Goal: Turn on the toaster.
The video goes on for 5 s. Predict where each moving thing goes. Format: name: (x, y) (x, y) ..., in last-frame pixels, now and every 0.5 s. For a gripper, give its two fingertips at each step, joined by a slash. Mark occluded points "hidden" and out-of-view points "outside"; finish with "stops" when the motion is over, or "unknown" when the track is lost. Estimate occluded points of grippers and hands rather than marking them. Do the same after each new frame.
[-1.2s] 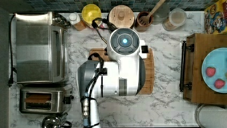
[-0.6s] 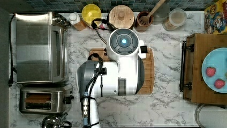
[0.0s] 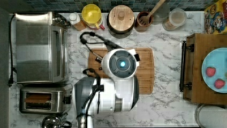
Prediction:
gripper: (111, 66)/(108, 64) (94, 78)/(90, 77) (70, 89)/(67, 89) (68, 96)/(65, 97) (73, 100)/(70, 100) (72, 101)/(69, 101) (70, 100)/(67, 100) (73, 99)/(70, 99) (74, 99)/(71, 99) (75, 99)/(72, 99) (75, 97)/(72, 97)

